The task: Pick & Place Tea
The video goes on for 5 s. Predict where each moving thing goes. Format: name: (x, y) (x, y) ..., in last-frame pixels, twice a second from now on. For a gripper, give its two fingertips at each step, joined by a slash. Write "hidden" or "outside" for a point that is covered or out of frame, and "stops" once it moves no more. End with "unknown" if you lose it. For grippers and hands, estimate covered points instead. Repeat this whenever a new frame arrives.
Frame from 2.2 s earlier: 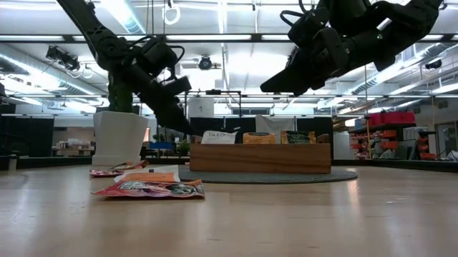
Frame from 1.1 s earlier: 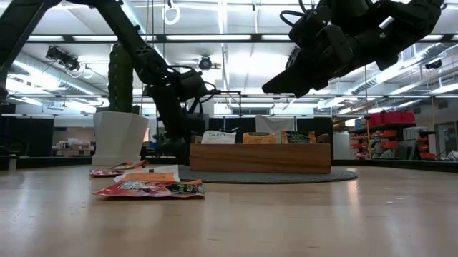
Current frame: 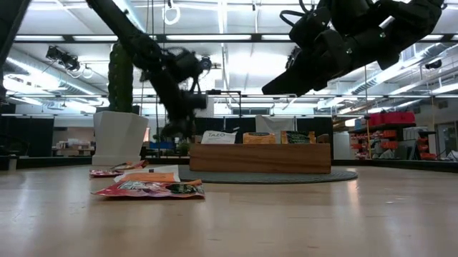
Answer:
orange and white tea packet: hidden hidden hidden (220, 11) (222, 16) (229, 34) (235, 57) (237, 64) (238, 67) (236, 71) (222, 92)
robot's left gripper: (195, 140)/(195, 140) (210, 82)/(210, 82) (199, 29)/(198, 28) (207, 19)/(207, 19) (207, 20)/(207, 20) (220, 50)/(218, 48) (221, 62)/(212, 53) (226, 63)/(220, 57) (225, 58)/(225, 58) (225, 58)/(225, 58) (209, 81)/(209, 81)
robot's right gripper: (263, 91)/(263, 92) (261, 94)/(261, 94) (250, 55)/(251, 57) (236, 20)/(235, 25) (231, 7)/(230, 11) (234, 27)/(234, 27) (244, 68)/(244, 68) (241, 63)/(241, 63) (242, 66)/(242, 66) (241, 65)/(241, 65) (249, 81)/(254, 84)

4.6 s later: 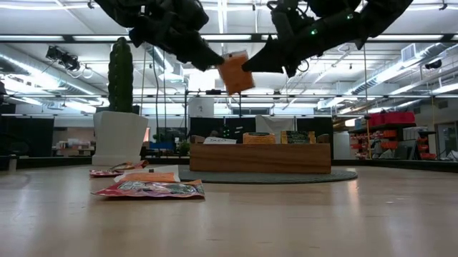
orange and white tea packet: (235, 72) (218, 96) (218, 126) (216, 142) (217, 145) (217, 148) stops
robot's left gripper: (222, 62)/(222, 62) (208, 85)/(208, 84) (208, 112)/(208, 112) (207, 127)/(207, 127) (210, 129)/(208, 125) (210, 105)/(208, 101) (209, 101)/(209, 98) stops
robot's right gripper: (243, 68)/(243, 69) (249, 82)/(255, 85) (249, 84)/(256, 87) (250, 86)/(257, 88) (250, 86)/(257, 89) (254, 92)/(261, 92) (267, 111)/(273, 115) (273, 125)/(282, 134) (274, 147)/(285, 152) (273, 157)/(283, 164) (272, 152)/(281, 158)

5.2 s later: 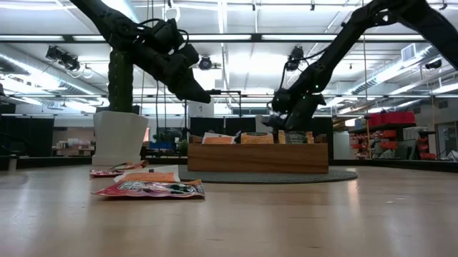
yellow and red tea packet: hidden hidden hidden (270, 136) (257, 111) (245, 86) (242, 81) (249, 61) (255, 28) (259, 7) (259, 3)
robot's left gripper: (209, 101)/(209, 99) (209, 102)/(209, 99) (209, 102)/(209, 99) (212, 97)/(213, 94) (228, 78)/(228, 74) (233, 77)/(233, 73) (231, 82)/(231, 81) (235, 70)/(235, 70) (244, 36)/(244, 36) (247, 6)/(247, 5) (248, 7)/(248, 6)
robot's right gripper: (270, 159)/(281, 165) (270, 164)/(273, 165) (281, 156)/(281, 156) (284, 117)/(284, 117) (271, 88)/(271, 88) (257, 74)/(257, 74) (255, 69)/(255, 69) (263, 62)/(264, 61) (284, 23)/(284, 24) (298, 28)/(299, 30) (269, 2)/(273, 10)

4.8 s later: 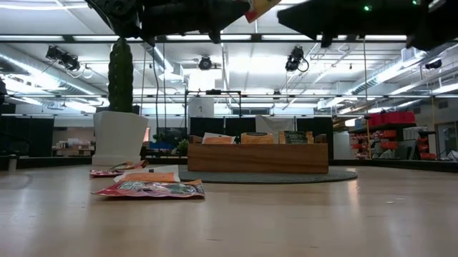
yellow and red tea packet: (260, 2) (257, 4) (257, 5) (261, 13) (281, 54) (294, 98) (299, 134) (299, 150) stops
robot's left gripper: (248, 6)/(248, 5) (248, 9)/(248, 8) (248, 10)/(248, 9) (248, 20)/(247, 15) (237, 62)/(236, 57) (227, 67)/(226, 64) (208, 67)/(206, 64) (203, 76)/(202, 73) (195, 96)/(194, 94) (162, 137)/(161, 134) (130, 157)/(131, 157)
robot's right gripper: (277, 14)/(279, 19) (269, 1)/(274, 10) outside/(274, 0) (276, 7)/(276, 7) (294, 45)/(294, 45) (306, 85)/(306, 85) (304, 121)/(304, 121) (305, 139)/(305, 139) (306, 131)/(306, 129) (303, 99)/(303, 100) (303, 99)/(303, 100)

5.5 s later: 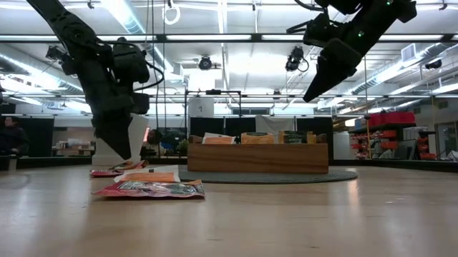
yellow and red tea packet: (129, 166) (129, 166) (129, 166) (129, 166) (129, 166) (129, 166) (133, 165) (148, 131) (180, 108) (215, 91) (230, 84)
robot's left gripper: (126, 159)/(127, 157) (125, 169)/(126, 168) (130, 164)/(131, 162) (121, 157)/(125, 155) (121, 162)/(127, 157) (125, 168)/(129, 163) (131, 164)/(131, 164) (147, 120)/(147, 120) (177, 79)/(177, 79) (216, 78)/(216, 78) (232, 64)/(232, 64)
robot's right gripper: (305, 100)/(305, 101) (305, 101)/(306, 101) (305, 101)/(306, 101) (307, 101)/(306, 102) (307, 100)/(306, 101) (307, 100)/(306, 101) (302, 95)/(302, 97) (286, 76)/(287, 83) (269, 68)/(270, 76) (254, 57)/(256, 67) (239, 72)/(241, 79)

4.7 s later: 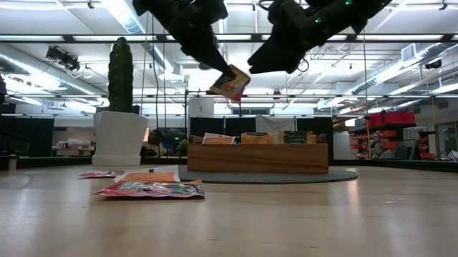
yellow and red tea packet: (230, 84) (230, 84) (230, 85) (233, 78) (236, 71) (234, 49) (224, 18) (212, 8) (205, 8) (204, 7) (210, 18)
robot's left gripper: (227, 71)/(227, 71) (223, 75)/(223, 75) (228, 69)/(228, 69) (232, 62)/(232, 62) (228, 55)/(228, 53) (206, 45)/(206, 42) (193, 33)/(192, 30) (195, 26)/(194, 22) (195, 25)/(194, 21) (195, 24)/(195, 24) (196, 38)/(196, 38)
robot's right gripper: (248, 63)/(250, 71) (244, 79)/(246, 85) (240, 80)/(242, 88) (241, 85)/(241, 86) (247, 86)/(247, 86) (241, 58)/(241, 58) (228, 17)/(229, 17) (213, 11)/(213, 11) (204, 12)/(204, 12) (203, 9)/(203, 9) (214, 36)/(216, 40)

